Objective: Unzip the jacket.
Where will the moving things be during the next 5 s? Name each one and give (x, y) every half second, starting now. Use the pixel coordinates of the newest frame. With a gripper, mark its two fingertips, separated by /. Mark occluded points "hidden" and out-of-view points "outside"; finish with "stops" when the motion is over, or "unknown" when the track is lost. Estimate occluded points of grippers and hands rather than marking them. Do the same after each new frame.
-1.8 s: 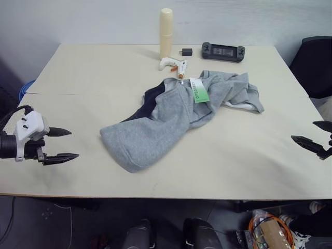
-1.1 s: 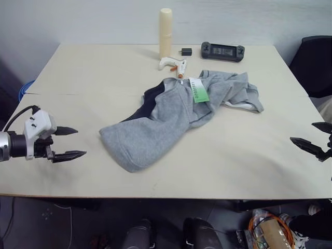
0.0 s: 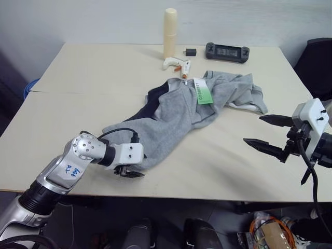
grey hooded jacket: (181, 113) (175, 114) (165, 116) (162, 118) (159, 120) (163, 132) (165, 140) (166, 140) (167, 140) (164, 145) (162, 155)
green and white paper tag: (203, 91) (198, 95) (184, 105) (171, 113) (158, 121) (155, 132) (154, 138) (155, 138) (157, 137) (152, 151) (147, 167)
left gripper: (147, 157)/(145, 175) (133, 158)/(132, 166) (106, 155)/(105, 159) (89, 145)/(89, 149) (73, 136)/(73, 139) (67, 136)/(67, 139) (57, 146)/(57, 158) (70, 135)/(67, 159) (104, 136)/(101, 156) (107, 161)/(105, 171) (101, 175)/(100, 179)
right gripper: (258, 118)/(243, 139) (251, 125)/(239, 148) (241, 130)/(234, 153) (234, 127)/(230, 145) (227, 125)/(226, 137) (244, 158)/(242, 165) (253, 171)/(251, 185) (243, 152)/(242, 179) (232, 147)/(231, 170) (235, 170)/(233, 181) (237, 180)/(234, 188)

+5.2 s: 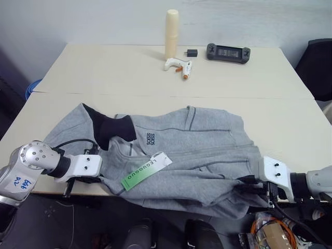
grey hooded jacket: (161, 159) (157, 161) stops
green and white paper tag: (147, 172) (141, 173) (140, 174) (139, 176) (139, 175) (138, 176) (138, 175) (136, 174) (139, 165) (152, 148) (182, 121)
left gripper: (103, 176)/(101, 181) (101, 163)/(95, 189) (122, 148)/(116, 173) (126, 148)/(119, 172) (128, 146)/(123, 169) (129, 142)/(124, 165) (128, 143)/(124, 166) (127, 143)/(122, 166) (128, 142)/(123, 165) (145, 143)/(140, 167) (150, 144)/(146, 163)
right gripper: (236, 179)/(233, 187) (224, 137)/(220, 167) (162, 153)/(162, 168) (156, 165)/(157, 174) (163, 157)/(163, 176) (144, 160)/(146, 177) (143, 161)/(143, 178) (132, 157)/(133, 176) (140, 163)/(141, 166) (159, 143)/(161, 147) (184, 120)/(183, 123)

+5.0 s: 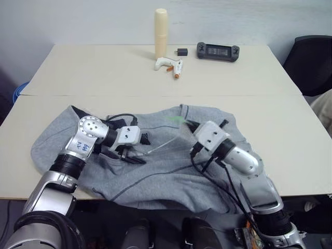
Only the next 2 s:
green and white paper tag: (182, 121) (249, 106) (308, 95) (323, 80) (329, 71)
left gripper: (150, 144)/(146, 163) (148, 143)/(145, 163) (144, 143)/(144, 162) (139, 142)/(143, 161) (135, 143)/(142, 161)
right gripper: (184, 120)/(183, 123) (250, 107)/(249, 110) (304, 103)/(302, 105) outside outside

